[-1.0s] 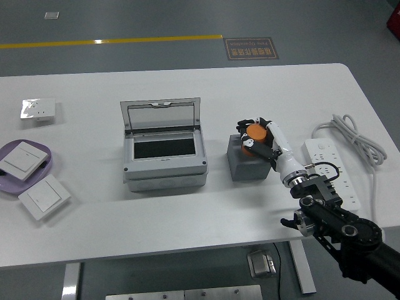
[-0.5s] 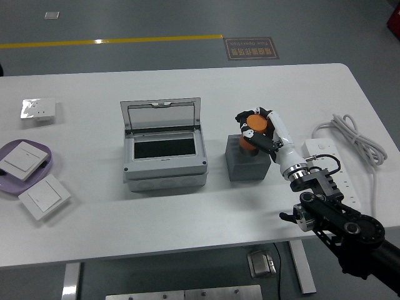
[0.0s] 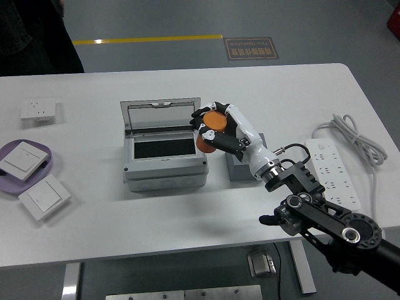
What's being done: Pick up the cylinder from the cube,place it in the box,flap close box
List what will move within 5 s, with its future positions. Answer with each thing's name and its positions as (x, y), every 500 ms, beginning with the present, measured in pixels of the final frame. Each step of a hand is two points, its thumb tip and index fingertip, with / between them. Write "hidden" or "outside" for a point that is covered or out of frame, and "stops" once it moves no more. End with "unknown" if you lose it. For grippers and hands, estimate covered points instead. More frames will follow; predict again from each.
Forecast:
orange cylinder: (211, 132) (168, 139) (171, 135) (179, 136) hidden (162, 148) (164, 149) (164, 149) (164, 149) (164, 149) hidden
grey box with translucent hinged lid: (164, 147) (164, 147) (164, 147) (164, 147) (165, 147) (166, 148) (168, 149) (168, 149) (168, 154) stops
black and white robot hand: (200, 127)/(191, 117) (140, 137)/(133, 131) (148, 139)/(142, 127) (158, 137)/(150, 126) (145, 140)/(146, 116) (139, 123)/(144, 94) (154, 104)/(160, 83) (150, 118)/(154, 96) (146, 121)/(148, 99) (156, 122)/(159, 103) (169, 155)/(167, 135)
human hand on the left: outside outside (101, 37)/(101, 54) (132, 85)/(115, 115) (141, 100)/(122, 134) (142, 102)/(124, 136) (146, 103)/(126, 137) (147, 103)/(126, 137) (146, 104)/(126, 137) (134, 103)/(118, 132) (31, 38)/(33, 60)
human hand on the right: outside (169, 19)/(171, 23) (195, 63)/(195, 69) (193, 94)/(209, 117) (186, 100)/(208, 126) (186, 100)/(206, 127) (186, 102)/(207, 134) (187, 101)/(207, 134) (190, 102)/(208, 134) (197, 98)/(218, 118) (133, 62)/(141, 69)

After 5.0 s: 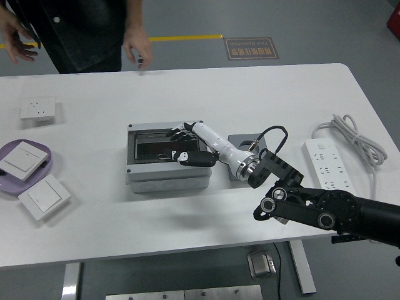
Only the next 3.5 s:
black and white robot hand: (169, 155)/(167, 135) (188, 96)/(190, 79) (262, 73)/(266, 64) (297, 78)/(305, 66) (308, 84)/(322, 69) (315, 84)/(330, 72) (319, 84)/(333, 73) (320, 83)/(333, 73)

